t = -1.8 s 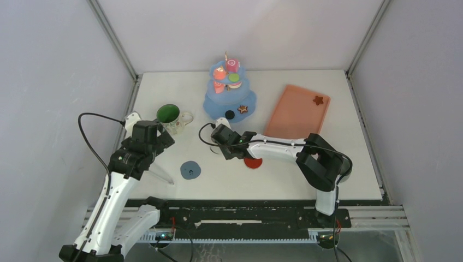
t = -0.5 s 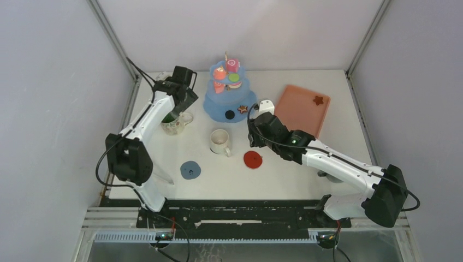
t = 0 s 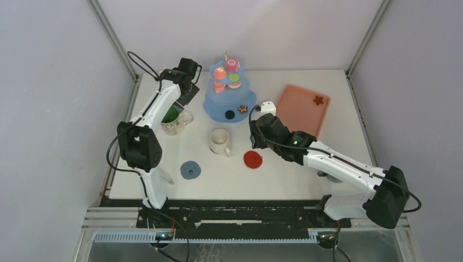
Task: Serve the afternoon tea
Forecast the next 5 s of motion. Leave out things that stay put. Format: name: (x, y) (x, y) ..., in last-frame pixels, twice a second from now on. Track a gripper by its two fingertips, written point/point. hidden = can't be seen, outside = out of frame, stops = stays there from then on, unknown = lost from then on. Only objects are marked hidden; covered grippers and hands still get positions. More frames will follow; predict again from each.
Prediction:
floral mug with green interior: (173, 120) (173, 120) (173, 120) (173, 121) (172, 122) (172, 123) (172, 123) (172, 123) (172, 123) (173, 130) (182, 150)
robot's left gripper: (181, 109)/(191, 96) (171, 110)/(182, 98) (178, 108)/(181, 106) (180, 110)/(180, 110) (182, 119)/(182, 119) (166, 107)/(182, 107) (178, 123)/(195, 109) (179, 135)/(191, 122) (180, 131)/(185, 127) (178, 137)/(180, 136) (182, 161)/(185, 160)

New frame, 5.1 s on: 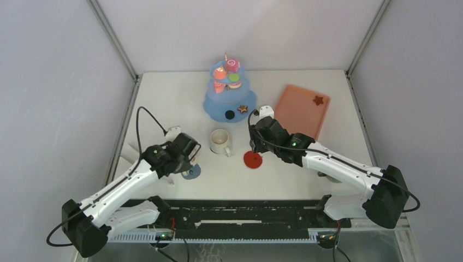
floral mug with green interior: (184, 153) (186, 160) (187, 164) stops
grey mug: (333, 172) (333, 172) (333, 172) (333, 172) (333, 172) (333, 172) (333, 172) (333, 172) (333, 172) (333, 172) (331, 153)
robot's left gripper: (183, 165)/(185, 165) (188, 173)/(191, 173) (187, 175)/(189, 175) (187, 177)/(190, 176) (188, 178)/(191, 178) (186, 179)/(192, 178) (179, 169)/(194, 165) (192, 145)/(212, 143) (206, 138)/(228, 141) (202, 136)/(224, 138) (201, 135)/(223, 138)
robot's right gripper: (251, 143)/(261, 140) (251, 145)/(260, 142) (251, 145)/(260, 142) (251, 145)/(260, 142) (251, 145)/(260, 142) (252, 144)/(261, 142) (271, 128)/(283, 128) (318, 136)/(329, 144) (322, 159)/(330, 171) (323, 168)/(327, 177) (330, 164)/(330, 165)

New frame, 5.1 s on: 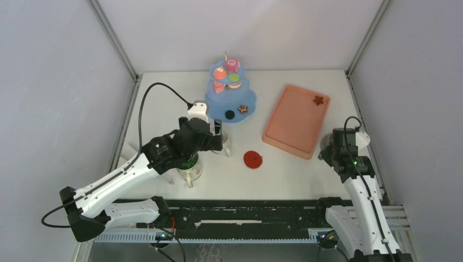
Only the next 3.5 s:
grey mug: (331, 145) (300, 138) (276, 146) (252, 155) stops
robot's left gripper: (199, 134)/(222, 136) (183, 133)/(205, 129) (186, 136)/(207, 131) (186, 136)/(207, 131) (187, 138)/(208, 133) (188, 139)/(209, 134) (188, 139)/(209, 133) (147, 129)/(168, 117)
robot's right gripper: (324, 153)/(325, 154) (268, 147)/(270, 147) (259, 161)/(261, 160) (257, 164)/(259, 164) (257, 166)/(259, 165) (256, 162)/(265, 158) (309, 107)/(325, 115) (336, 114)/(350, 127)

